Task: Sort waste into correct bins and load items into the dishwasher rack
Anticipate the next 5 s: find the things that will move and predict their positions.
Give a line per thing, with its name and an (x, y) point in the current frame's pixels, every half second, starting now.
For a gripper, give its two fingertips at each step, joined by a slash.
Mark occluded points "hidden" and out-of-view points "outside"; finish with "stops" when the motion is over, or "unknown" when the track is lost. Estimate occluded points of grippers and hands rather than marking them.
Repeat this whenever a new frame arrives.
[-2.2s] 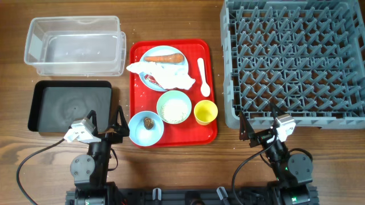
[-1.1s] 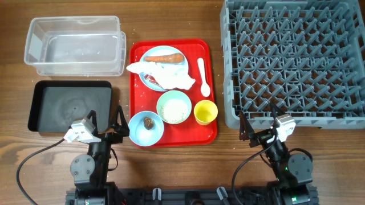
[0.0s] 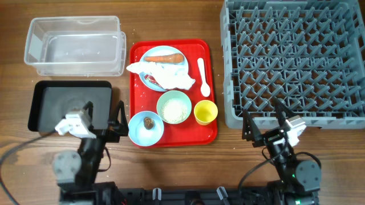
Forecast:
crumpled white napkin: (163, 75) (163, 75) (163, 75) (163, 76) (163, 77) (134, 51) (90, 23) (74, 51) stops
robot's left gripper: (92, 102)/(120, 101) (82, 63)/(114, 57) (119, 55)/(148, 52) (153, 73)/(178, 72) (162, 78)/(162, 78) (147, 45)/(147, 45) (74, 17)/(74, 17) (68, 37)/(85, 29) (72, 41)/(94, 33) (140, 59)/(161, 53) (149, 79)/(167, 71)
robot's right gripper: (245, 109)/(274, 99) (243, 81)/(275, 70) (226, 79)/(252, 75) (232, 83)/(258, 78) stops

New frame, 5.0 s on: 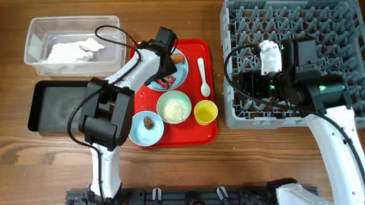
red candy wrapper: (159, 77) (135, 54) (108, 50) (89, 57) stops
orange carrot: (164, 58) (164, 58) (164, 58) (164, 58) (163, 62) (132, 68) (83, 86) (74, 117) (73, 122) stops
light blue plate: (163, 68) (163, 68) (163, 68) (163, 68) (161, 70) (156, 73) stops
robot's left gripper: (149, 79)/(167, 71) (158, 66)/(158, 66) (72, 44)/(91, 25) (143, 37)/(168, 34) (158, 64)/(170, 55) (156, 67)/(158, 65) (56, 98)/(57, 95) (70, 122)/(74, 104) (134, 98)/(155, 95) (162, 126)/(172, 131) (159, 132)/(159, 132)

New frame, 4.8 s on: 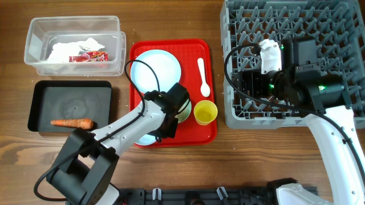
light blue bowl: (144, 128) (138, 128) (127, 125) (113, 116) (91, 98) (71, 88) (76, 90) (123, 111) (141, 120) (141, 122) (141, 124)
green bowl: (174, 107) (172, 108) (171, 108) (171, 108) (171, 108) (171, 108) (172, 108) (174, 108) (174, 108) (173, 100) (173, 87)
robot's left gripper: (158, 132)/(161, 133) (156, 131)/(156, 131) (145, 121)/(145, 121) (131, 114)/(131, 114) (97, 80)/(97, 80) (72, 83)/(72, 83) (72, 79)/(72, 79) (149, 107)/(149, 107) (159, 105)/(175, 109) (177, 117)/(184, 124) (186, 112)/(186, 112)

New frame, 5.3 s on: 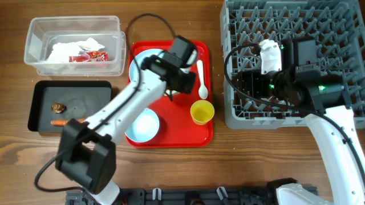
green bowl: (172, 80) (91, 91) (78, 83) (80, 84) (84, 86) hidden hidden hidden (164, 101) stops
white rice: hidden (87, 95) (79, 105) stops
yellow cup: (202, 112) (202, 112) (202, 112) (202, 112) (202, 112) (202, 112) (202, 112) (202, 112) (202, 112) (198, 109) (180, 64)
robot's left gripper: (185, 82)/(185, 82) (100, 79)/(100, 79) (72, 77)/(72, 77) (72, 77)/(72, 77) (73, 78)/(73, 78) (134, 81)/(134, 81) (171, 106)/(178, 110) (175, 90)/(191, 100) (188, 101)/(200, 109) (190, 104)/(190, 104) (168, 55)/(168, 55)
robot's right gripper: (233, 82)/(259, 77) (233, 82)/(259, 77) (233, 82)/(259, 77) (233, 83)/(259, 78) (233, 83)/(259, 78) (233, 82)/(259, 77) (233, 82)/(259, 76) (233, 80)/(258, 75) (233, 79)/(258, 74) (232, 75)/(257, 69) (204, 65)/(216, 46)

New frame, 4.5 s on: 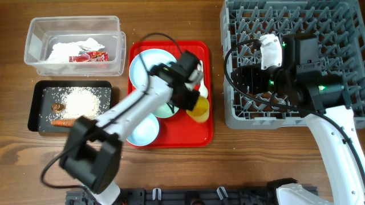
yellow cup: (198, 109) (180, 64) (183, 58) (203, 47) (269, 82) (282, 100) (280, 107) (280, 107) hidden hidden hidden
white plastic spoon: (202, 80) (202, 80) (202, 80) (202, 80) (202, 80) (202, 80) (202, 80) (202, 80) (202, 80) (201, 80) (226, 72)
robot's left gripper: (190, 104)/(190, 104) (168, 55)/(168, 55) (175, 57)/(175, 57) (177, 57)/(177, 58) (156, 64)/(175, 62) (148, 67)/(170, 68) (147, 67)/(170, 68) (129, 69)/(152, 62) (113, 73)/(137, 61) stops
robot's right gripper: (232, 75)/(257, 69) (204, 65)/(216, 46) (187, 72)/(188, 48) (195, 58)/(198, 47) (270, 80)/(289, 85) (275, 96)/(295, 101) (271, 67)/(301, 75) (211, 50)/(234, 49) (192, 74)/(205, 72) (200, 79)/(201, 79) (205, 65)/(208, 65)

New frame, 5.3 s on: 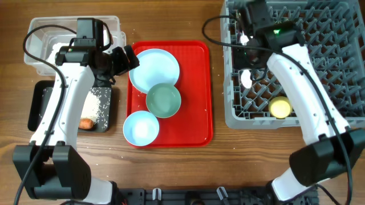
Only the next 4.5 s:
green bowl: (164, 101) (164, 101) (164, 101) (182, 81) (250, 17) (261, 13) (251, 24) (242, 35) stops
white plastic spoon: (245, 65) (235, 89) stops
robot's left gripper: (113, 73)/(138, 61) (113, 73)/(138, 61) (113, 73)/(138, 61) (113, 73)/(138, 61) (113, 73)/(138, 61) (113, 73)/(138, 61) (113, 73)/(138, 61) (113, 73)/(138, 61) (113, 73)/(138, 61) (75, 81)/(93, 59)
robot's right gripper: (244, 61)/(247, 61) (230, 74)/(248, 72) (174, 82)/(187, 77) (184, 91)/(184, 91) (285, 5)/(285, 5) (269, 9)/(270, 9) (249, 24)/(263, 16) (230, 25)/(247, 16) (170, 78)/(188, 73) (154, 113)/(165, 113)

